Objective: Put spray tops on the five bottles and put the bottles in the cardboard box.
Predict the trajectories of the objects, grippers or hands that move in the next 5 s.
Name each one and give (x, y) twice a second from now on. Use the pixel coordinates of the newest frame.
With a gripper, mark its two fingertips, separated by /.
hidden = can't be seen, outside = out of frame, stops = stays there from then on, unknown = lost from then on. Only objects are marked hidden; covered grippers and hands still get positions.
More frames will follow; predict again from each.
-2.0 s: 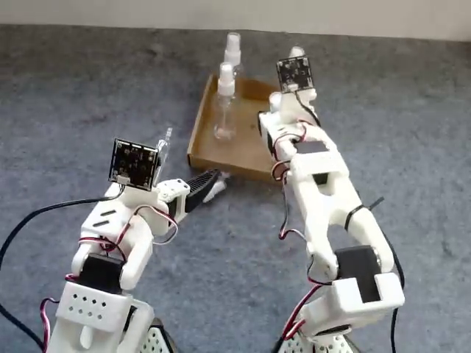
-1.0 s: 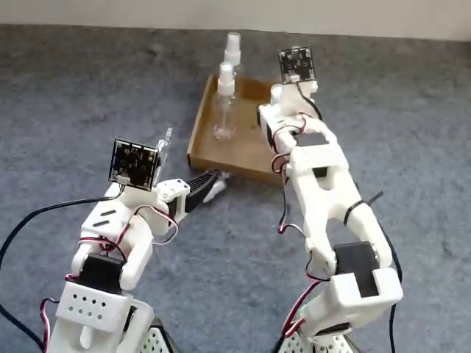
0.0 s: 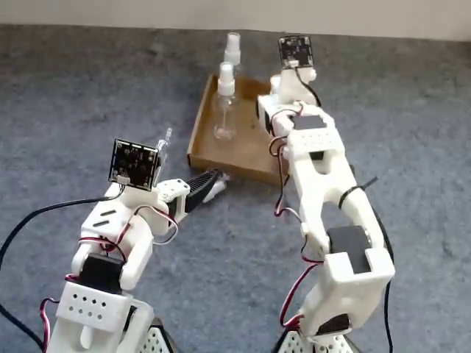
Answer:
left gripper: (157, 153)/(219, 171) (157, 153)/(219, 171) (157, 153)/(219, 171) (157, 153)/(219, 171) (157, 153)/(219, 171) (157, 153)/(219, 171) (166, 164)/(216, 186) (175, 175)/(213, 201) (185, 184)/(214, 213) (198, 188)/(222, 210) (201, 192)/(218, 209)
right gripper: (266, 108)/(289, 106) (267, 111)/(291, 109) (267, 113)/(297, 110) (268, 108)/(302, 106) (269, 99)/(305, 97) (272, 85)/(311, 83) (273, 125)/(309, 120) (273, 165)/(307, 157) (279, 213)/(312, 205) (282, 249)/(313, 240) (279, 252)/(310, 242)

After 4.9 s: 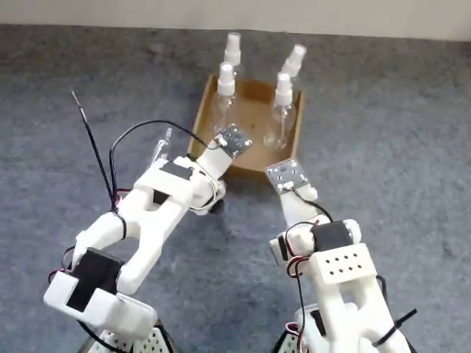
clear plastic bottle: (157, 166) (157, 166) (157, 166) (157, 166) (157, 166) hidden hidden (187, 174) (344, 196) (382, 214) hidden
left gripper: (200, 190)/(220, 210) (200, 198)/(209, 208) (172, 209)/(182, 217) (82, 205)/(94, 207) (14, 218)/(25, 217) (11, 224)/(23, 222) (24, 223)/(35, 221) (53, 214)/(65, 215) (135, 217)/(147, 222) (158, 224)/(171, 230) (157, 215)/(177, 224)
right gripper: (279, 252)/(310, 242) (279, 252)/(310, 242) (275, 249)/(305, 238) (236, 226)/(265, 210) (151, 178)/(177, 159) (143, 171)/(167, 156) (145, 170)/(165, 158) (179, 173)/(198, 161) (338, 209)/(359, 212) (373, 233)/(395, 237) (377, 220)/(398, 225)

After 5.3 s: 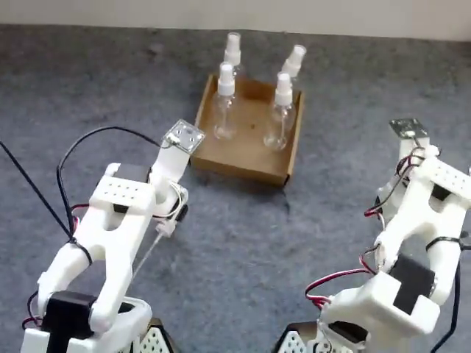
clear plastic bottle: hidden hidden hidden hidden hidden (345, 175) (243, 202) (197, 229) (196, 230) (196, 227) (201, 219)
white spray top with tube: (164, 229) (164, 229) (164, 229) (163, 223) (161, 217) (150, 199) (104, 146) (88, 151) (112, 158) (133, 164) (157, 168)
left gripper: (155, 207)/(181, 219) (156, 218)/(181, 231) (166, 221)/(178, 230) (164, 215)/(177, 223) (163, 208)/(175, 215) (150, 190)/(164, 195) (95, 139)/(116, 134) (70, 150)/(98, 134) (95, 155)/(121, 142) (116, 160)/(143, 150) (139, 163)/(167, 156)
right gripper: (380, 207)/(400, 213) (387, 216)/(407, 222) (387, 216)/(407, 222) (376, 200)/(396, 205) (364, 184)/(386, 188) (332, 176)/(354, 176) (227, 205)/(248, 189) (172, 238)/(197, 214) (171, 238)/(196, 214) (168, 231)/(194, 208) (169, 220)/(197, 198)

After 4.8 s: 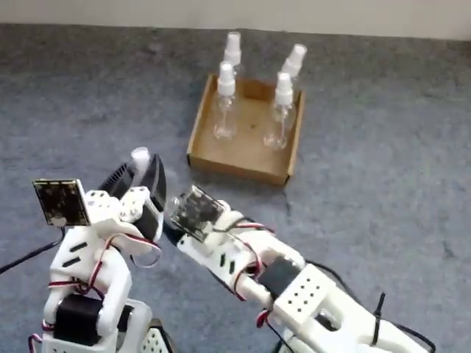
clear plastic bottle: (196, 224) (209, 212) (215, 206) (216, 206) (213, 215) (209, 226) stops
white spray top with tube: (146, 166) (172, 170) (185, 170) (190, 167) (187, 179) (181, 194) stops
left gripper: (129, 162)/(157, 154) (155, 164)/(184, 161) (161, 168)/(195, 166) (154, 172)/(195, 172) (142, 161)/(181, 160) (129, 146)/(163, 144) (161, 161)/(199, 165) (144, 149)/(181, 153) (127, 137)/(163, 140) (133, 154)/(171, 152) (123, 157)/(163, 156)
right gripper: (162, 223)/(190, 200) (181, 217)/(208, 194) (188, 214)/(216, 191) (188, 213)/(218, 191) (183, 215)/(209, 192) (176, 218)/(199, 193) stops

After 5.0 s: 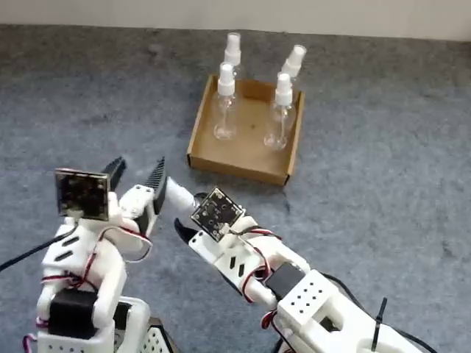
clear plastic bottle: (208, 226) (224, 185) (209, 158) (208, 145) (220, 140) (230, 137) hidden hidden hidden hidden hidden
white spray top with tube: (179, 196) (205, 144) (195, 105) (197, 90) (212, 88) (225, 86) hidden hidden hidden hidden hidden
left gripper: (123, 157)/(163, 156) (123, 176)/(162, 172) (150, 182)/(201, 194) (152, 180)/(201, 195) (133, 176)/(169, 181) (118, 172)/(143, 169) stops
right gripper: (176, 218)/(199, 193) (194, 175)/(224, 158) (184, 145)/(215, 132) (186, 133)/(217, 122) (201, 131)/(231, 121) (215, 131)/(243, 121) (220, 136)/(247, 126) (226, 141)/(250, 132) (226, 141)/(254, 130) (227, 141)/(261, 128) (226, 131)/(262, 118)

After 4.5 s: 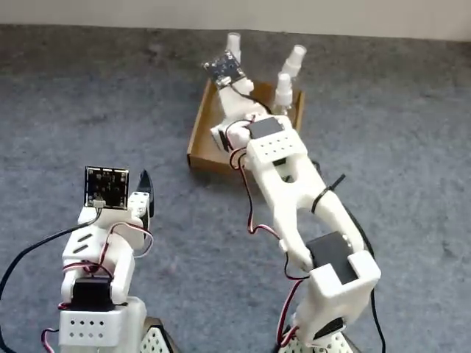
left gripper: (121, 173)/(145, 170) (121, 173)/(145, 170) (121, 173)/(145, 170) (121, 173)/(145, 170) (121, 173)/(145, 170) (122, 175)/(145, 173) (135, 197)/(151, 197) (141, 210)/(152, 210) (144, 238)/(153, 239) stops
right gripper: (227, 141)/(261, 128) (226, 131)/(262, 118) (225, 120)/(263, 108) (224, 110)/(264, 98) (238, 101)/(282, 90) (273, 157)/(313, 147) (291, 217)/(304, 215) (294, 236)/(303, 234) (297, 236)/(306, 235) (297, 244)/(306, 242) (297, 246)/(306, 243)

